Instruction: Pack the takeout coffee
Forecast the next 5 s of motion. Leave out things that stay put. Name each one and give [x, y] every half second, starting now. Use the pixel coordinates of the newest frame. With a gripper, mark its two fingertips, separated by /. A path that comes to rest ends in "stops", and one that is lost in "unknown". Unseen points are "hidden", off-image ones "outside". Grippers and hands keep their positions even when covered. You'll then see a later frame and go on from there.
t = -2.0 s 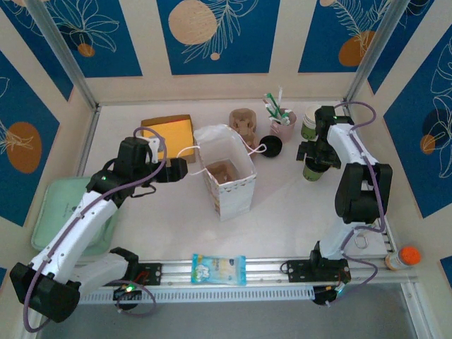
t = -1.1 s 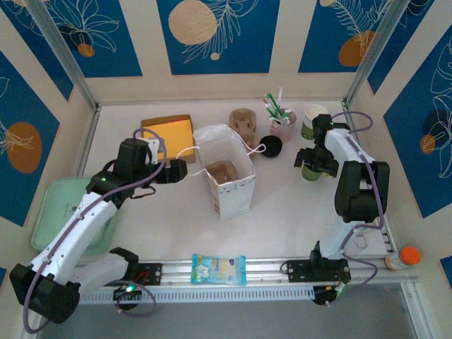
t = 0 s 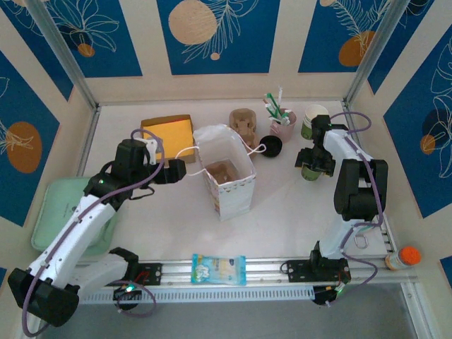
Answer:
green coffee cup with black lid: [313, 167] [300, 165] [285, 134] [271, 124] [250, 129] [232, 141] [224, 151] [224, 152] [228, 154] [233, 157] [232, 162]
robot's left gripper: [159, 167]/[182, 166] [159, 167]/[181, 165] [158, 165]/[181, 163] [156, 148]/[180, 147] [170, 135]/[193, 137] [187, 127]/[206, 130] [197, 131]/[206, 133] [197, 131]/[203, 133] stops
robot's right gripper: [303, 169]/[323, 174] [291, 167]/[312, 169] [278, 138]/[302, 137] [260, 129]/[286, 123] [232, 141]/[255, 132] [222, 156]/[245, 145] [219, 160]/[240, 149] [216, 162]/[237, 150] [221, 163]/[242, 151] [228, 164]/[249, 153] [223, 174]/[244, 163]

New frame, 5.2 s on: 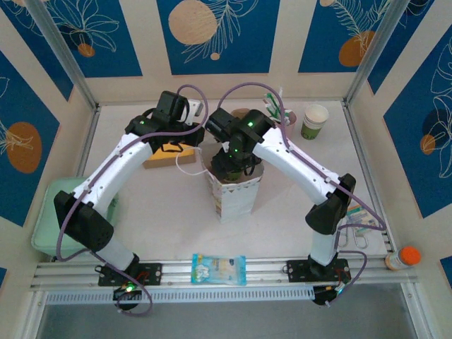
green coffee cup with black lid: [231, 165] [232, 165] [238, 167] [233, 170] [232, 172] [234, 174] [235, 177] [236, 179] [237, 181] [237, 182] hidden
robot's right gripper: [225, 173]/[246, 163] [225, 171]/[247, 161] [230, 172]/[252, 165] [225, 179]/[246, 170] [228, 178]/[248, 168] [227, 183]/[248, 174] [230, 185]/[250, 175] [229, 188]/[250, 179] [229, 190]/[249, 181] [229, 191]/[249, 182] [230, 194]/[250, 185]

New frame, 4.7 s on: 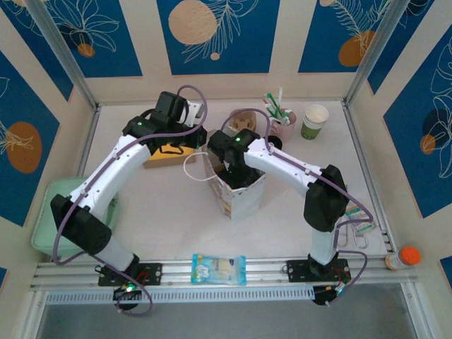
robot's right gripper: [229, 192]/[249, 184] [230, 195]/[250, 186] [231, 197]/[250, 189] [231, 198]/[251, 190] [232, 200]/[252, 191] [233, 201]/[252, 193] [233, 202]/[253, 194] [233, 203]/[253, 196] stops

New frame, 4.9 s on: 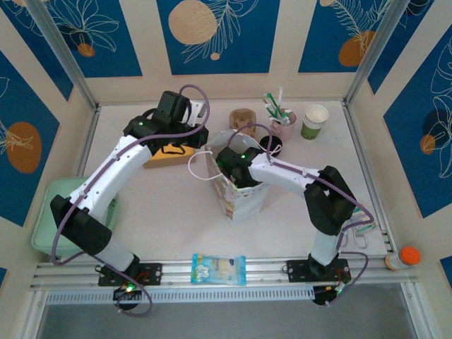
robot's right gripper: [234, 205]/[253, 198] [233, 203]/[252, 196] [230, 202]/[251, 195] [228, 202]/[252, 194] [228, 202]/[252, 194] [228, 202]/[252, 194] [228, 202]/[252, 194] [228, 201]/[251, 193] [228, 201]/[251, 192] [226, 197]/[250, 188] [226, 190]/[251, 180]

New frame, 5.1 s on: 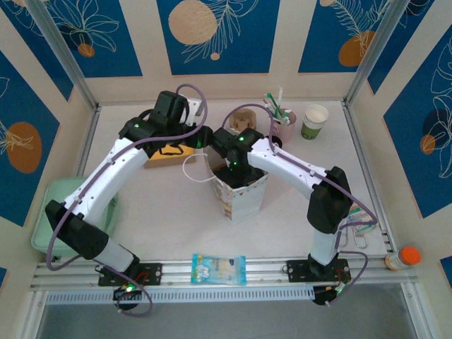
green coffee cup with black lid: [238, 193] [238, 193] [238, 193] [239, 193] [239, 193] [239, 193] [238, 193] [232, 193] [230, 192] stops
robot's left gripper: [196, 133]/[209, 136] [191, 130]/[209, 134] [189, 128]/[208, 133] [184, 128]/[205, 133] [169, 137]/[190, 140] [155, 164]/[170, 158] [182, 179]/[195, 174] [195, 169]/[208, 164] [195, 164]/[207, 159] [185, 162]/[199, 156] [175, 160]/[190, 155]
robot's right gripper: [226, 189]/[251, 179] [225, 181]/[251, 171] [222, 173]/[248, 162] [223, 164]/[250, 152] [260, 147]/[290, 142] [283, 160]/[312, 162] [275, 176]/[303, 178] [260, 183]/[287, 183] [258, 181]/[285, 182] [262, 180]/[289, 181] [268, 177]/[295, 178]

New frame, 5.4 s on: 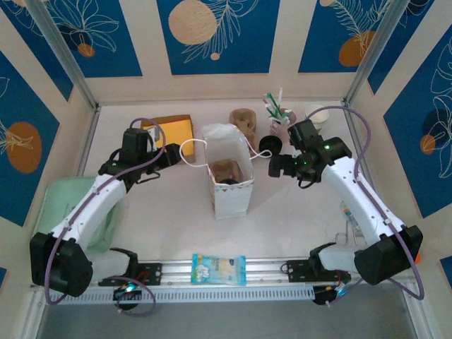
robot's left gripper: [165, 158]/[180, 152] [159, 162]/[174, 158] [156, 169]/[171, 166] [156, 174]/[171, 170] stops
robot's right gripper: [277, 172]/[305, 175] [288, 148]/[316, 153] [288, 116]/[306, 121] [277, 100]/[285, 101] [277, 108]/[282, 109] [277, 110]/[282, 111] [278, 112]/[280, 112] [279, 110]/[281, 109] [284, 100]/[286, 100] [287, 97]/[289, 97] [291, 97]/[293, 96]

